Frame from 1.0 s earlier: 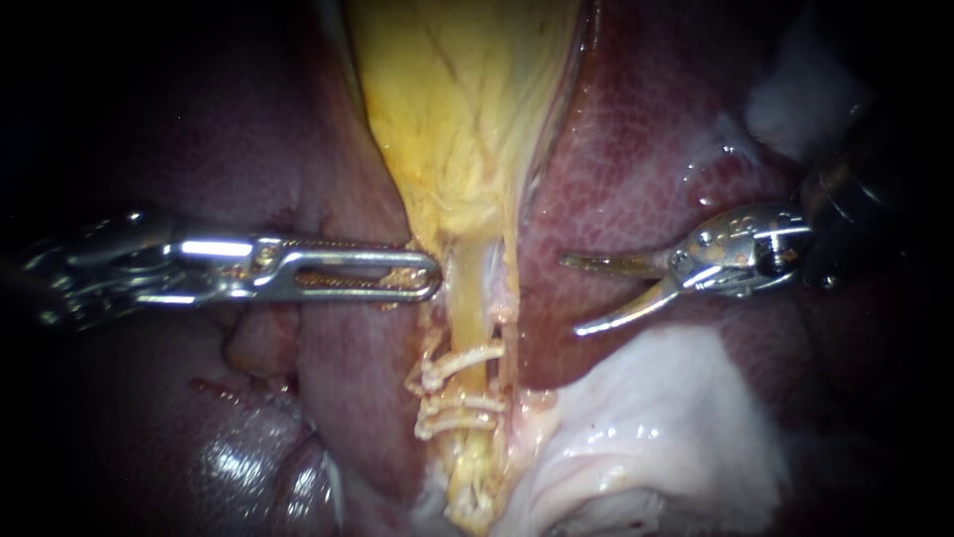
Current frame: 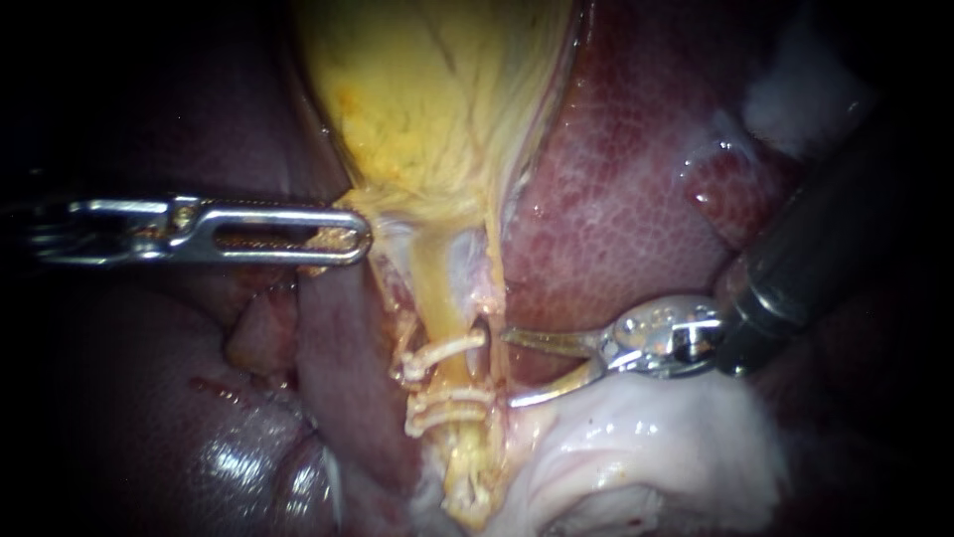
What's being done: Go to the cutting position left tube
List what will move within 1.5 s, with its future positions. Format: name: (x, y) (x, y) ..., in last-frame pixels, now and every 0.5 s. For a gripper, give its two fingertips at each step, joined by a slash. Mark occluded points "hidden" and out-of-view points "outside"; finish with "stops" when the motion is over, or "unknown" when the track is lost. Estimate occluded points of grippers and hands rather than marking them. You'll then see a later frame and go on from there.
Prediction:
right gripper: (504, 336)/(510, 403) (474, 355)/(480, 419) (449, 345)/(447, 404) (424, 363)/(418, 418)

